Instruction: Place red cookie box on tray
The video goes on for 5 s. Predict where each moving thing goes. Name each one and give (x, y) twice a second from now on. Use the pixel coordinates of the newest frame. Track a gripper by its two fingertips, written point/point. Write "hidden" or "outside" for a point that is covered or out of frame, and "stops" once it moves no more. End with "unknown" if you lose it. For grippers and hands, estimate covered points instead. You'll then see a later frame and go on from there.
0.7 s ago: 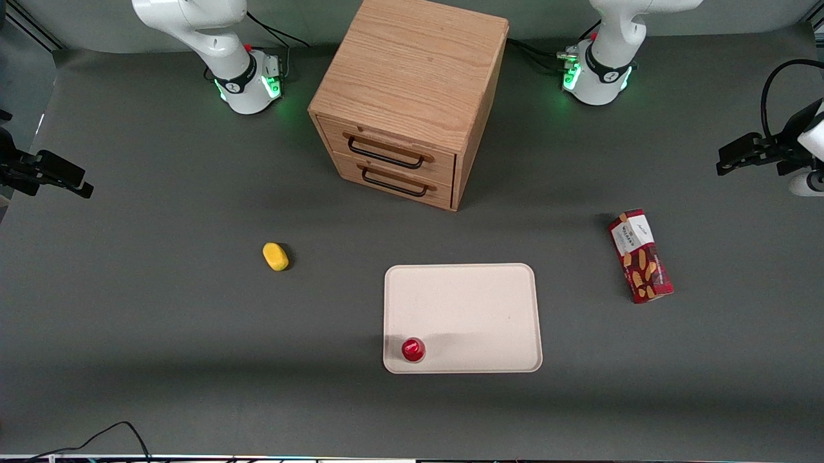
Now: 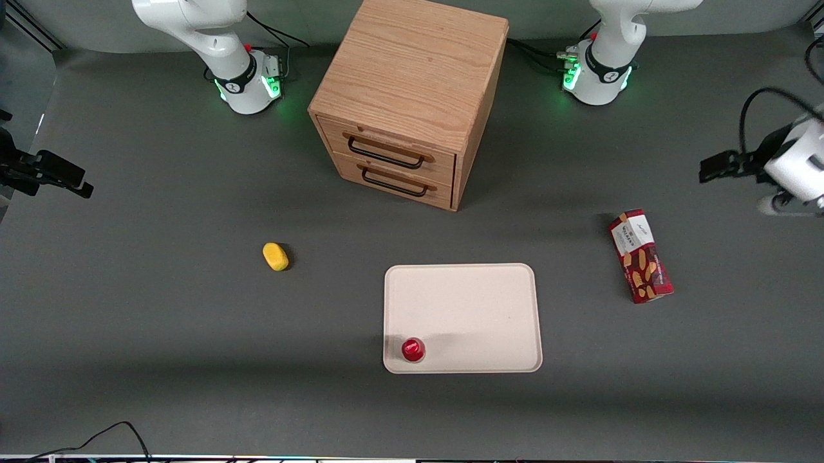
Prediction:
red cookie box: (640, 256) (640, 256) (640, 256) (638, 254) (647, 231) (670, 184) (633, 207) (539, 267) (527, 281) (516, 296) (509, 302)
gripper: (704, 176)/(757, 176) (650, 233)/(690, 229) (631, 260)/(667, 256) (635, 261)/(649, 259) (640, 246)/(642, 245) (688, 176)/(690, 176) (626, 219)/(629, 219) (542, 274)/(544, 273) (520, 292)/(521, 291) (517, 302)/(519, 301) (507, 308)/(509, 307)

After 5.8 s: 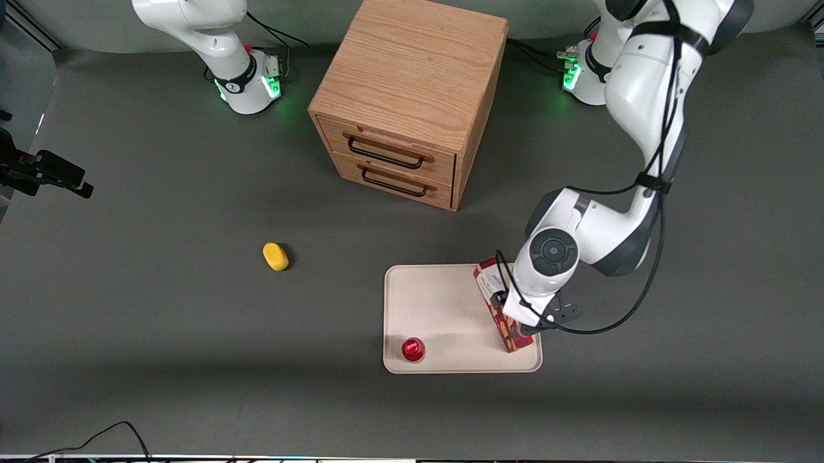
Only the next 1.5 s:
gripper: (505, 302)/(539, 289) (559, 244)/(604, 233) (646, 200)/(694, 196) (718, 168)/(773, 165)

